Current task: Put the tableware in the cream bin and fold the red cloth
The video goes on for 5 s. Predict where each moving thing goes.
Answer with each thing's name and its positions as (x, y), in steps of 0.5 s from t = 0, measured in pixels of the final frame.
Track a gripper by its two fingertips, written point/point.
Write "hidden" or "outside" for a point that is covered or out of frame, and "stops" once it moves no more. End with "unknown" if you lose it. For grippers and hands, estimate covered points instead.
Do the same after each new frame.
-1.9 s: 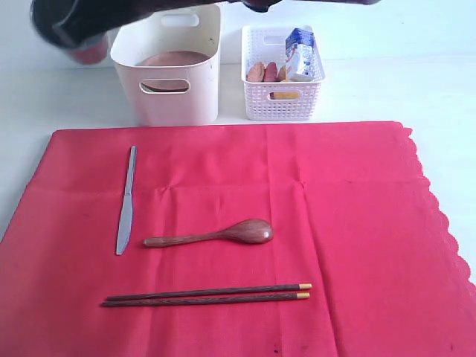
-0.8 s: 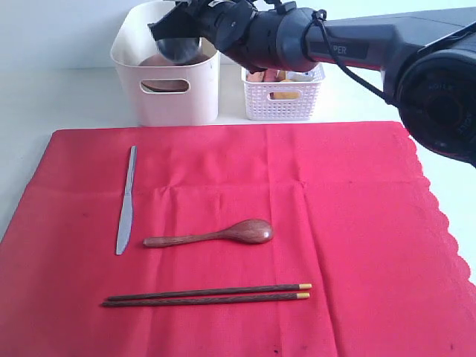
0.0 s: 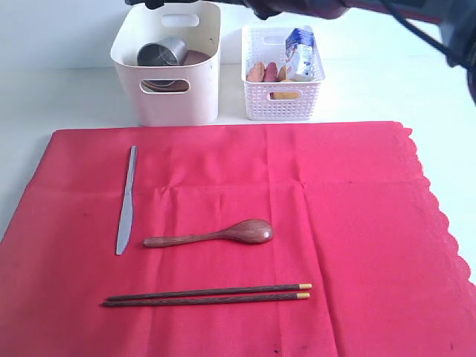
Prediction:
metal cup: (162, 54) (180, 53) (171, 54) (174, 54) (173, 54) (171, 54) (173, 54) (181, 53) (179, 52) (172, 53) (177, 53)
wooden spoon: (210, 234) (210, 234) (210, 234) (210, 235) (210, 236) (211, 238) (211, 239) (201, 219) (155, 134) (178, 23) (177, 16)
robot's right gripper: outside outside (216, 121)/(217, 118) (193, 218)/(197, 194) (206, 242)/(209, 209) (217, 261)/(215, 228) (218, 246)/(217, 237) (209, 227)/(208, 217) (162, 143)/(164, 133) outside outside

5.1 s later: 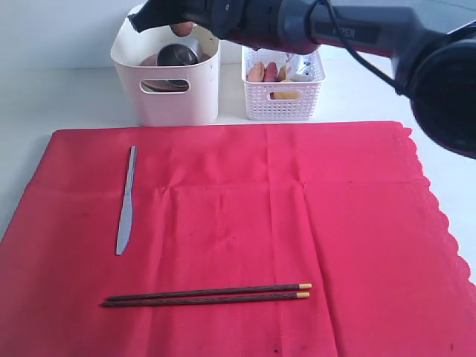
wooden spoon: (176, 19) (152, 56) (158, 82) (158, 82) (158, 82) (158, 82) hidden (158, 82) stops
dark wooden chopstick: (209, 292) (209, 292) (209, 292) (209, 292) (209, 292) (209, 292) (209, 292) (209, 292) (209, 292) (210, 289) (214, 273)
dark wooden chopstick: (206, 300) (206, 300) (206, 300) (206, 300) (206, 300) (206, 300) (206, 300) (206, 300) (206, 299) (209, 295) (215, 278)
robot's right gripper: outside (156, 11)/outside (149, 7)/outside outside outside (193, 70)/(193, 70) (179, 194)/(179, 194) (178, 279)/(194, 245) (205, 323)/(220, 281) (211, 310)/(219, 284) (215, 299)/(219, 286)

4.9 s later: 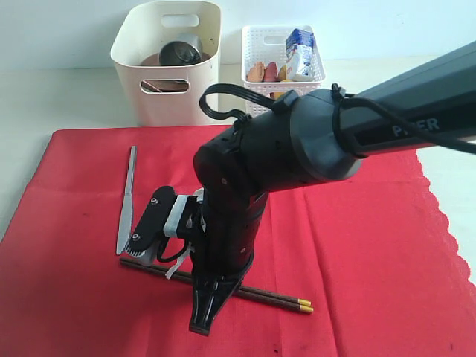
dark wooden chopstick: (216, 281) (209, 239) (198, 177) (172, 30) (174, 8) (166, 19) (147, 34) (138, 42) (138, 42) (143, 43) (147, 45)
dark wooden chopstick: (216, 286) (210, 244) (199, 181) (169, 31) (170, 10) (160, 22) (140, 38) (135, 48) stops
robot's right gripper: (215, 300)/(219, 287) (219, 286)/(222, 273) (184, 167)/(186, 155) outside outside outside outside outside outside (151, 46)/(151, 46) (156, 130)/(167, 127)

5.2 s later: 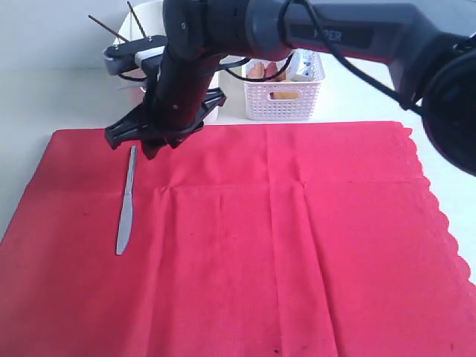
silver table knife: (127, 201) (127, 201) (127, 201) (130, 199) (135, 201) (142, 201) (152, 196) stops
robot's right gripper: (144, 155)/(169, 144) (98, 203)/(138, 174) (106, 210)/(142, 181) (119, 200)/(132, 189) (126, 203)/(132, 196) (128, 199)/(133, 192) (136, 195)/(136, 195) (140, 209)/(154, 187) (147, 197)/(147, 197) (145, 185)/(145, 184) (125, 199)/(142, 180)

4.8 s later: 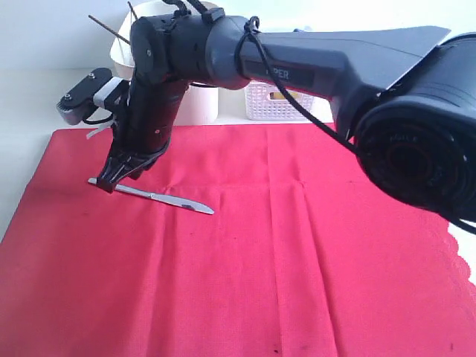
metal cup: hidden (182, 50) hidden hidden (182, 50) (182, 50) (172, 36) (186, 31) (180, 33) stops
silver table knife: (151, 196) (151, 196) (147, 192) (142, 93) (168, 7) (187, 13) (158, 62) stops
robot's right gripper: (130, 173)/(131, 173) (128, 205)/(143, 186) (132, 193)/(136, 187) (101, 66)/(107, 61) outside outside outside outside outside outside (430, 96)/(430, 96)

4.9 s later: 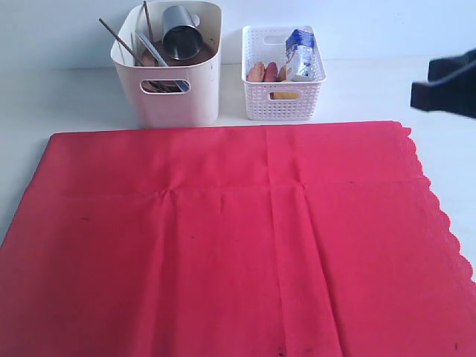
red cloth: (236, 245) (236, 245) (236, 245) (236, 245) (236, 245) (236, 245) (235, 245) (234, 245) (201, 241) (191, 238) (192, 231)
robot's left gripper: outside outside outside outside outside (19, 118)/(34, 116) (61, 164)/(111, 171) (92, 177)/(116, 181) (68, 139)/(70, 139) (84, 110)/(86, 111) (137, 92)/(139, 94)
robot's right gripper: (431, 72)/(431, 72) (430, 150)/(431, 150) (431, 153)/(432, 153) (432, 145)/(433, 145) (434, 133)/(435, 133) (434, 131)/(435, 131) (434, 131)/(435, 131) (433, 137)/(434, 137) (329, 175)/(330, 175) (231, 221)/(232, 221) (229, 221)/(230, 221)

